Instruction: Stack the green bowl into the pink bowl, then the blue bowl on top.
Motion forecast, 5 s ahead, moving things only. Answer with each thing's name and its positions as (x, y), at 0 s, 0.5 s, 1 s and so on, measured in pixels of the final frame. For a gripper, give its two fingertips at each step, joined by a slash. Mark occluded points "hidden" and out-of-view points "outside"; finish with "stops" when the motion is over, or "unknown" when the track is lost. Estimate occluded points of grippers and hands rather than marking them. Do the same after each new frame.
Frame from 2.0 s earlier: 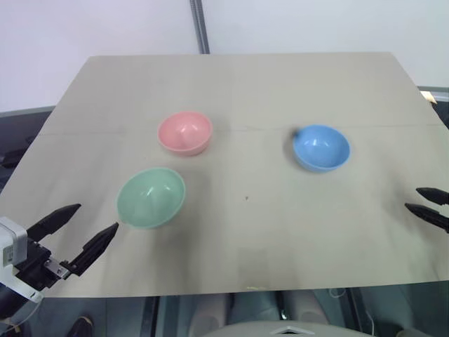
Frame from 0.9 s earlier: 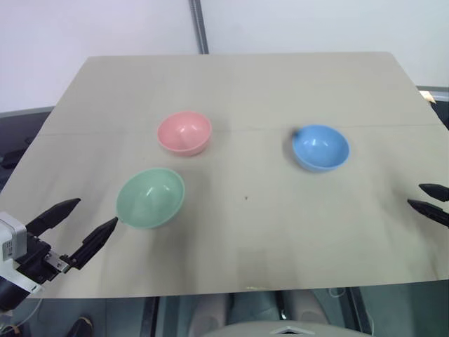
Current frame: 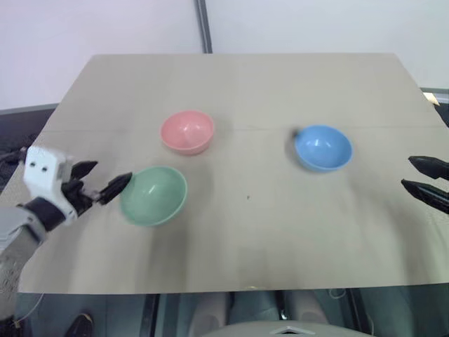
pink bowl: (184, 133) (184, 133) (184, 133) (182, 128) (179, 116) (204, 104) (249, 126) (245, 174) (239, 188) stops
green bowl: (151, 198) (151, 198) (151, 194) (148, 191) (142, 199) (142, 204) stops
left gripper: (98, 162)/(133, 173) (127, 91)/(153, 121) (156, 128)/(162, 160) (174, 136)/(176, 158) (176, 136)/(179, 140) (196, 128)/(197, 132) (226, 151)/(224, 155) (216, 186)/(213, 190) (212, 188)/(210, 194) (202, 149)/(197, 168) (192, 109)/(185, 141)
right gripper: (408, 158)/(401, 181) (411, 159)/(403, 180) (412, 155)/(403, 176) (413, 154)/(403, 175) (413, 155)/(403, 176) (413, 155)/(403, 176) (413, 155)/(402, 176) (414, 154)/(402, 174) (412, 154)/(400, 175) (411, 153)/(399, 173) (409, 151)/(397, 171)

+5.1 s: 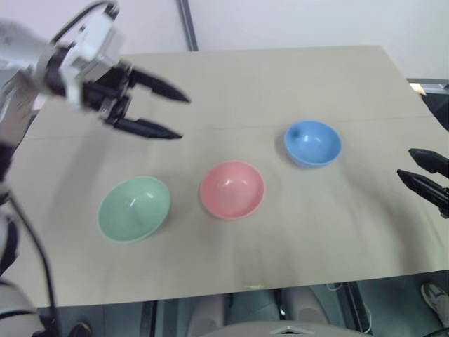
green bowl: (142, 204) (142, 204) (142, 204) (142, 204) (142, 204) (142, 200) (141, 182) (154, 154) (197, 139) (216, 158) (234, 168)
left gripper: (190, 101)/(182, 136) (122, 191)/(119, 219) (105, 222)/(101, 256) (110, 222)/(102, 254) (116, 214)/(106, 244) (128, 210)/(122, 235) (130, 206)/(133, 213) (143, 179)/(145, 185) (181, 168)/(178, 172) (195, 181)/(189, 185) (215, 179)/(207, 185)
right gripper: (408, 150)/(397, 171) (405, 149)/(397, 170) (403, 165)/(403, 194) (396, 191)/(403, 229) (395, 186)/(400, 222) (395, 183)/(399, 218) (396, 183)/(399, 218) (398, 181)/(400, 216) (404, 178)/(406, 213) (421, 172)/(422, 206) (425, 175)/(425, 209)

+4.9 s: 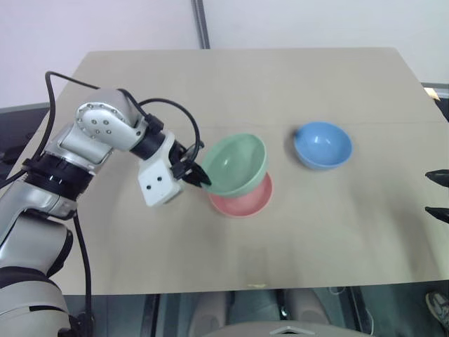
pink bowl: (239, 188) (239, 188) (239, 188) (239, 188) (229, 187) stops
green bowl: (234, 165) (236, 182) (236, 182) (236, 182) (229, 183) stops
blue bowl: (321, 146) (321, 146) (321, 146) (321, 146) (321, 146) (315, 143) (321, 133) (282, 143) (258, 147) (236, 164) (233, 166)
left gripper: (211, 184)/(204, 187) (232, 161)/(217, 176) (154, 133)/(147, 159) (96, 117)/(95, 142) (91, 117)/(89, 141) (97, 116)/(95, 140) (95, 114)/(93, 140) (91, 125)/(88, 149) (86, 143)/(84, 167) (83, 140)/(81, 165) (81, 150)/(80, 173)
right gripper: (425, 174)/(425, 209) (426, 178)/(426, 212) (424, 172)/(424, 205) (396, 178)/(395, 203) (351, 151)/(349, 174) (321, 154)/(322, 176) (319, 155)/(316, 158) (290, 167)/(288, 175) (269, 173)/(266, 180) (250, 191)/(248, 197) (301, 177)/(297, 186)

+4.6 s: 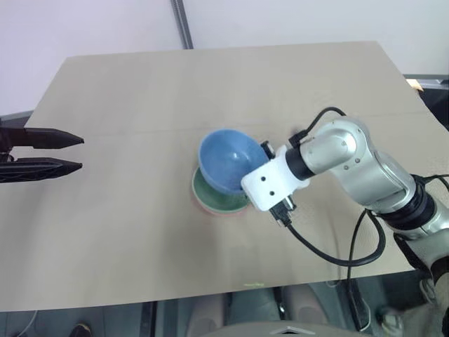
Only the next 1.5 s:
blue bowl: (234, 161) (233, 167) (231, 173) (230, 177)
left gripper: (84, 141)/(82, 165) (80, 152)/(80, 176) (77, 163)/(77, 186) (69, 179)/(73, 200)
right gripper: (247, 188)/(245, 194) (315, 174)/(310, 184) (383, 160)/(376, 174) (446, 159)/(436, 175)

